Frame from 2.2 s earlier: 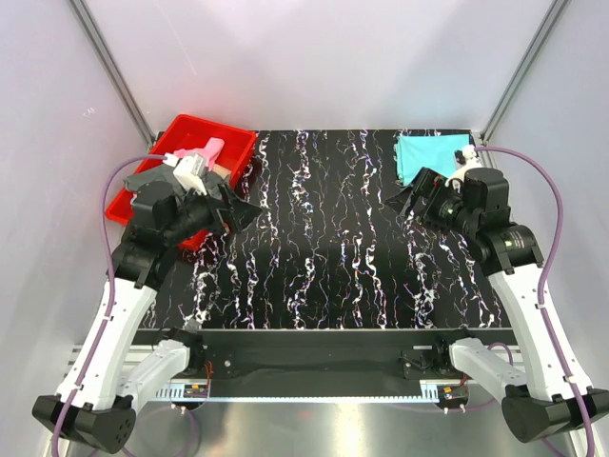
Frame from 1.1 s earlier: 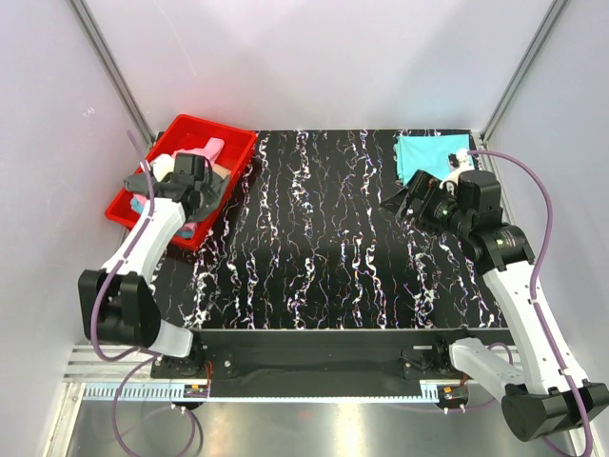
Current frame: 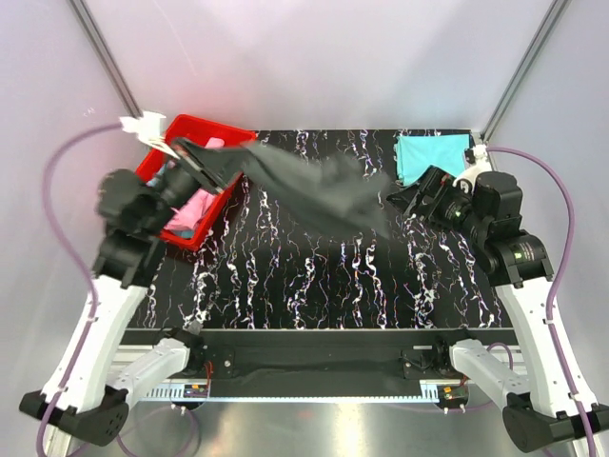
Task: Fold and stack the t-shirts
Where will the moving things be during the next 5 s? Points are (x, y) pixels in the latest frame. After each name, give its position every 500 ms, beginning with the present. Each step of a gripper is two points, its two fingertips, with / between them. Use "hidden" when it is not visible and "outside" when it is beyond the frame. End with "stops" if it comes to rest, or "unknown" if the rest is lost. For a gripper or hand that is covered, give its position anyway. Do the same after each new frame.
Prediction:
dark grey t-shirt: (314, 189) (366, 282) (366, 282) (366, 282) (366, 259) (350, 245) (330, 240) (327, 240) (322, 236) (332, 248) (329, 250)
robot's left gripper: (251, 148)/(253, 148) (250, 242)/(269, 239) (285, 273)/(305, 273) (288, 278)/(307, 277) (296, 257)/(296, 257) (253, 193)/(253, 193) (259, 272)/(259, 272) (253, 271)/(253, 271) (254, 210)/(254, 210) (248, 259)/(248, 259) (250, 261)/(250, 261)
robot's right gripper: (389, 197)/(414, 208) (391, 228)/(414, 243) (396, 250)/(412, 262) (381, 241)/(393, 252) (385, 204)/(385, 204) (454, 155)/(454, 155) (419, 256)/(419, 256) (405, 253)/(405, 253) (422, 222)/(422, 222) (394, 243)/(398, 245) (398, 263)/(410, 278)

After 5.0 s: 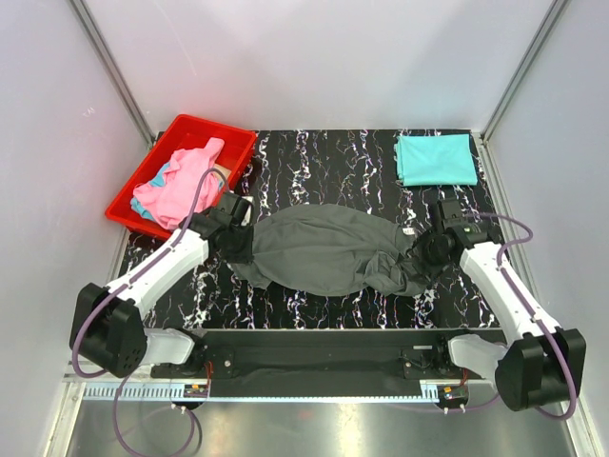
dark grey t-shirt: (329, 250) (329, 250) (329, 250) (329, 250) (329, 250) (329, 246) (338, 239) (360, 253) (365, 267) stops
robot's left gripper: (250, 261)/(250, 261) (251, 264)/(251, 264) (251, 266)/(251, 266) (251, 266)/(251, 266) (251, 267)/(251, 267) (250, 267)/(250, 267) (236, 204)/(236, 204) (271, 224)/(271, 224) (264, 223)/(277, 224) (279, 261)/(288, 268) (281, 275)/(289, 285)
robot's right gripper: (398, 263)/(410, 278) (398, 270)/(405, 283) (405, 256)/(411, 268) (403, 257)/(409, 269) (395, 259)/(401, 270) (403, 262)/(403, 262) (478, 197)/(478, 197) (481, 202)/(481, 202) (442, 208)/(442, 208) (434, 203)/(434, 203) (429, 205)/(429, 205)

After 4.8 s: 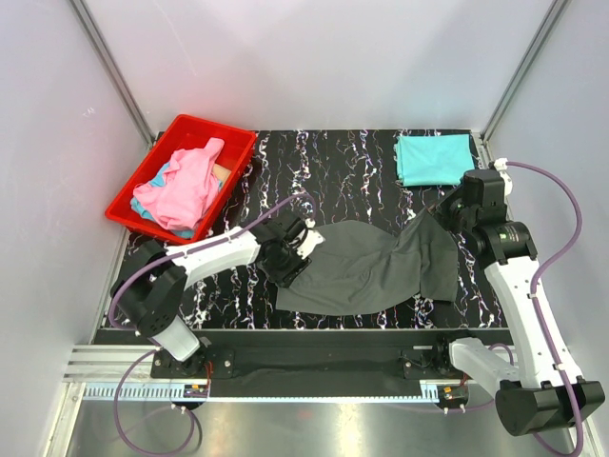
dark grey t-shirt: (365, 267) (365, 267) (367, 265) (371, 260) (377, 254) (377, 255) (375, 256) (377, 253) (385, 239) (423, 207) (423, 280)
robot's left gripper: (281, 276)/(288, 286) (282, 275)/(288, 284) (282, 283)/(285, 288) (287, 264)/(288, 265) (285, 261)/(286, 262) (286, 280)/(287, 280) (282, 279)/(288, 286) (280, 283)/(282, 285) (290, 217)/(290, 217) (256, 198)/(256, 198) (252, 189)/(252, 189)
robot's right gripper: (429, 205)/(429, 205) (429, 205)/(429, 205) (427, 205)/(427, 205) (438, 199)/(438, 199) (446, 190)/(446, 190) (445, 190)/(445, 190) (442, 191)/(442, 191) (442, 192)/(442, 192) (461, 157)/(461, 157) (569, 170)/(569, 170) (563, 157)/(563, 157)

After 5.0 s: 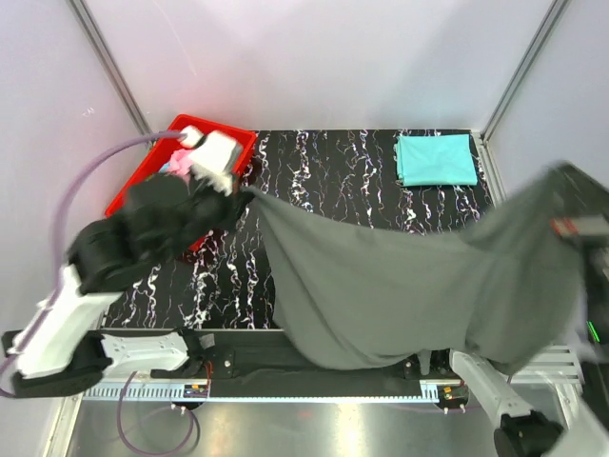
dark grey t-shirt: (423, 281) (357, 198) (346, 129) (337, 209) (333, 240) stops
robot's left gripper: (252, 189)/(252, 189) (241, 112)/(241, 112) (226, 132)/(226, 132) (236, 263)/(236, 263) (240, 286)/(240, 286) (227, 276)/(232, 276) (232, 278)/(248, 278) (247, 272)/(257, 271) (248, 274)/(257, 273) (248, 277)/(257, 276) (243, 269)/(243, 269)
robot's right gripper: (562, 156)/(562, 156) (437, 84)/(437, 84) (478, 97)/(478, 97) (440, 254)/(440, 254) (434, 280)/(434, 280) (442, 274)/(442, 274) (441, 272)/(441, 272) (441, 269)/(441, 269) (443, 264)/(443, 264) (441, 264)/(441, 264) (451, 264)/(451, 264)

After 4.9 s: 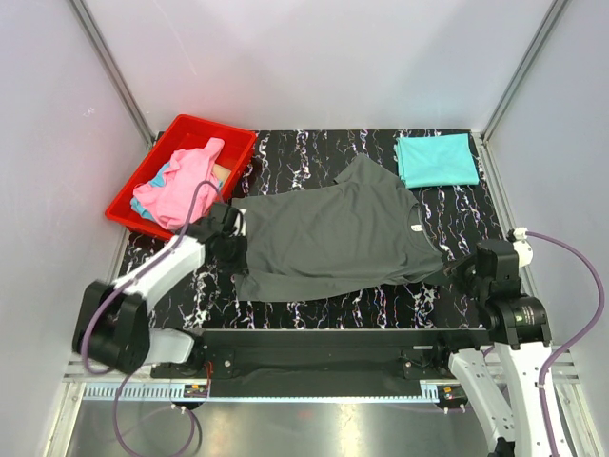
robot's left gripper: (247, 272)/(247, 272) (236, 268)/(236, 268) (224, 273)/(224, 273) (225, 269)/(225, 269) (223, 264)/(223, 264) (219, 259)/(219, 259) (223, 263)/(223, 263) (229, 268)/(229, 268) (227, 267)/(227, 267) (226, 265)/(226, 265) (226, 259)/(226, 259)
robot's right gripper: (447, 264)/(447, 264) (458, 270)/(458, 270) (442, 275)/(442, 275) (422, 233)/(422, 233) (416, 224)/(416, 224) (432, 261)/(432, 261) (437, 296)/(437, 296) (433, 269)/(433, 269) (420, 243)/(420, 243) (416, 232)/(416, 232) (417, 225)/(417, 225)

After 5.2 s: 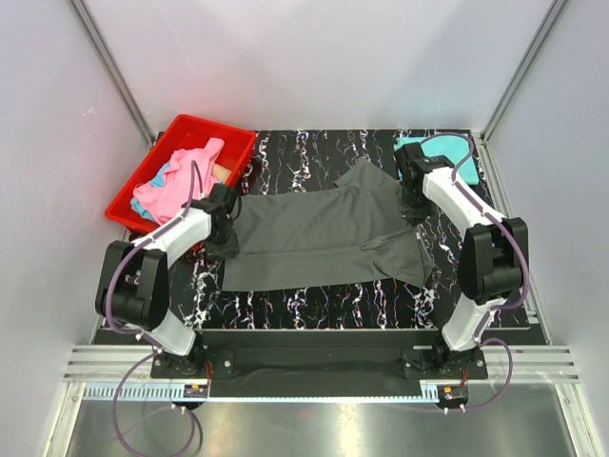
dark grey t-shirt: (328, 235) (328, 235) (328, 233) (328, 233) (328, 233) (328, 233) (328, 233) (332, 237) (337, 244) stops
robot's left gripper: (219, 258)/(231, 255) (242, 263)/(258, 260) (244, 269)/(259, 265) (243, 269)/(259, 265) (244, 269)/(260, 265) (243, 269)/(260, 265) (242, 269)/(259, 266) (240, 269)/(257, 266) (240, 272)/(263, 268) (251, 271)/(274, 266) (246, 278)/(268, 273)
robot's right gripper: (415, 224)/(415, 224) (410, 221)/(410, 221) (381, 204)/(381, 204) (373, 204)/(374, 204) (392, 196)/(406, 199) (438, 257)/(447, 269) (431, 259)/(437, 270) (447, 270)/(447, 270) (456, 278)/(462, 285) (402, 231)/(412, 242) (382, 234)/(391, 245)

